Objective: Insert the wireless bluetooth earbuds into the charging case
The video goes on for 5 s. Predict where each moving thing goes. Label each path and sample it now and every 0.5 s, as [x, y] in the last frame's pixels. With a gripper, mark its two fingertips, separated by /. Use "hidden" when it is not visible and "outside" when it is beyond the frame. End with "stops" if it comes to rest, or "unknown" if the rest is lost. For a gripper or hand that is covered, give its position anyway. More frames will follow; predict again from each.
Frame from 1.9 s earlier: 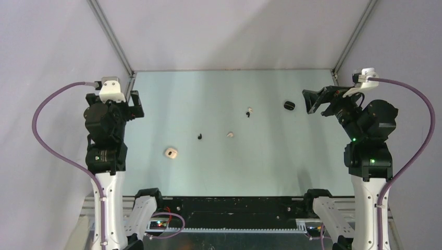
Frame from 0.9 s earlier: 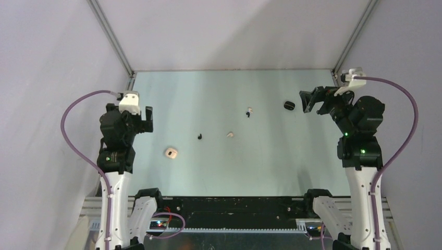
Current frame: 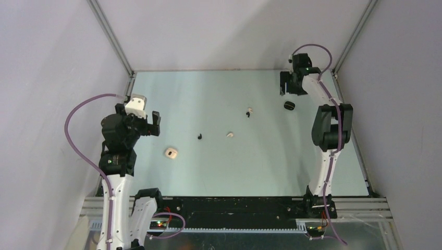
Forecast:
robot's right gripper: [283, 94]/[298, 94] [281, 102]/[297, 106] [279, 107]/[295, 112] [277, 104]/[293, 108] [274, 96]/[290, 100] [275, 98]/[291, 102] [278, 101]/[294, 106] [278, 103]/[294, 107] [275, 104]/[290, 109] [274, 101]/[289, 106] [274, 99]/[288, 103]

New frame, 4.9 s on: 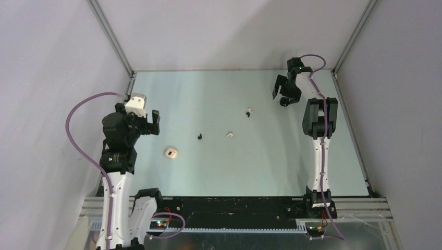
black charging case: [284, 102] [278, 101] [268, 107] [263, 120] [260, 129] [255, 132] [248, 128] [244, 128] [240, 132] [238, 138] [240, 144]
robot's left gripper: [136, 112]/[159, 116] [136, 112]/[159, 116] [146, 110]/[167, 115] [189, 93]/[204, 106] [235, 111]/[241, 123] [248, 118]/[253, 132] [250, 121]/[255, 132] [254, 128]/[255, 130] [241, 131]/[242, 135] [237, 139]/[236, 143] [241, 145]/[240, 149]
robot's right gripper: [274, 99]/[289, 103] [276, 101]/[284, 103] [262, 107]/[269, 103] [254, 120]/[259, 110] [253, 130]/[257, 120] [254, 131]/[258, 120] [251, 133]/[255, 122] [249, 133]/[255, 119] [255, 136]/[263, 112] [247, 146]/[249, 127] [241, 151]/[242, 136]

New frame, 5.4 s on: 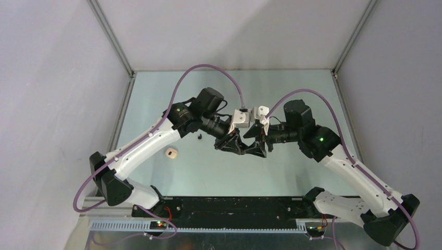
black charging case: [242, 148] [243, 148] [242, 148] [243, 146] [246, 137] [247, 133] stops
robot's left gripper: [242, 149]/[242, 153] [242, 149]/[241, 153] [242, 148]/[241, 152] [243, 138]/[241, 159] [245, 137]/[244, 156] [248, 136]/[249, 150] [249, 135]/[249, 148] [249, 137]/[249, 141] [249, 138]/[249, 142] stops
robot's right gripper: [242, 151]/[243, 137] [244, 152]/[244, 142] [244, 150]/[244, 145] [246, 148]/[246, 144] [250, 138]/[251, 134] [250, 136]/[250, 132] [252, 133]/[252, 130] [252, 135]/[252, 131] [251, 136]/[252, 128] [251, 134]/[254, 125] [254, 130]/[258, 120]

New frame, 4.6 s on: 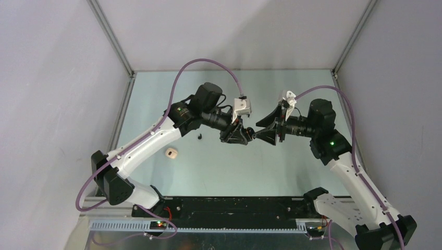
black charging case: [249, 134] [249, 134] [241, 125] [205, 112] [196, 119] stops
robot's left gripper: [248, 139]/[248, 143] [248, 141]/[248, 146] [241, 131]/[241, 136] [207, 117]/[208, 121] [197, 123]/[199, 128] stops
robot's right gripper: [253, 133]/[256, 124] [255, 129]/[260, 119] [258, 120]/[268, 105] [251, 105]/[261, 96] [245, 105]/[250, 102] [238, 114]/[242, 111] [243, 115]/[248, 111] [244, 115]/[249, 112] [245, 113]/[250, 112] [241, 114]/[245, 114] [243, 114]/[244, 114]

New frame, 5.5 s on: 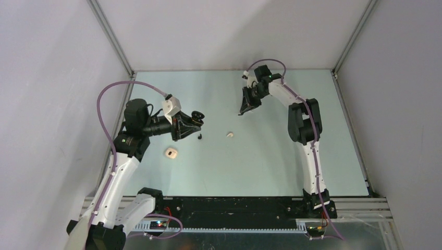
black charging case: [198, 117] [203, 116] [209, 119] [208, 124] [204, 127] [199, 128] stops
black earbud: [240, 114] [243, 103] [233, 109] hidden hidden hidden hidden hidden hidden hidden hidden
robot's left gripper: [199, 123]/[201, 127] [205, 120]/[206, 124] [212, 125]/[213, 128] [214, 131]/[215, 134] [213, 137]/[213, 141] [214, 134]/[214, 139] [214, 134]/[214, 138] [214, 132]/[214, 136] [214, 133]/[214, 137] [214, 133]/[213, 138] [209, 138]/[208, 143]
robot's right gripper: [242, 111]/[243, 111] [248, 92]/[249, 92] [234, 104]/[234, 102] [221, 116]/[222, 114] [217, 124]/[217, 122] [216, 125]/[216, 123] [215, 126]/[216, 124] [214, 127]/[214, 125] [213, 129]/[214, 126] [211, 132]/[214, 121] [231, 107]/[240, 91]

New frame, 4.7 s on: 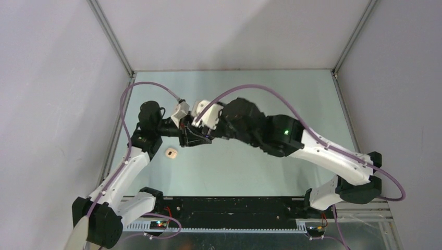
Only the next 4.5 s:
black charging case: [203, 131] [196, 125] [181, 117] [174, 127] [173, 134] [176, 140] stops
robot's left gripper: [212, 136]/[212, 141] [206, 138]/[206, 144] [184, 121]/[186, 126] [176, 130]/[179, 135] [176, 137]/[178, 142] [179, 142]/[181, 147] [180, 145]/[182, 151] [180, 147]/[183, 152] [180, 144]/[182, 149] [179, 144]/[181, 149]
robot's right gripper: [214, 123]/[218, 111] [236, 109]/[248, 91] [240, 113]/[252, 98] [232, 124]/[243, 110] [217, 124]/[228, 115] [206, 129]/[217, 123] [201, 137]/[213, 130] [203, 138]/[214, 132] [203, 134]/[213, 130] [196, 135]/[206, 129]

